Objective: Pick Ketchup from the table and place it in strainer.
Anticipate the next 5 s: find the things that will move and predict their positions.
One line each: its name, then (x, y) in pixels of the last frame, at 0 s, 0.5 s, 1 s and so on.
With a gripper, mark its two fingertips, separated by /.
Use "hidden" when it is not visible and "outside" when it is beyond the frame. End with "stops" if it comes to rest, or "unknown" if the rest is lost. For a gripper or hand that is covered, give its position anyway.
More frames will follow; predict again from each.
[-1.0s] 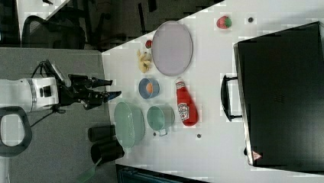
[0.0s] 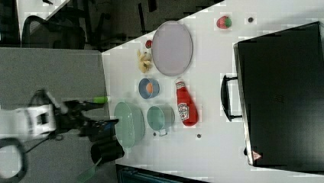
red ketchup bottle: (186, 104) (186, 104) (186, 104) (186, 104) (186, 103) (184, 102) (175, 102) (145, 110) (116, 117) (112, 121) (120, 123)
black robot gripper: (105, 105)/(118, 121) (138, 112)/(147, 116) (156, 109)/(164, 109) (170, 108)/(179, 109) (182, 108)/(191, 110) (183, 108)/(190, 110) (176, 110)/(182, 112) (146, 117)/(152, 119) (117, 125)/(121, 127) (111, 128)/(115, 129) (116, 128)/(120, 129)

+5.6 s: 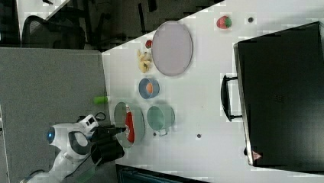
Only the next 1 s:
black robot gripper: (123, 127)/(126, 129) (118, 116)/(126, 126) (114, 105)/(126, 122)

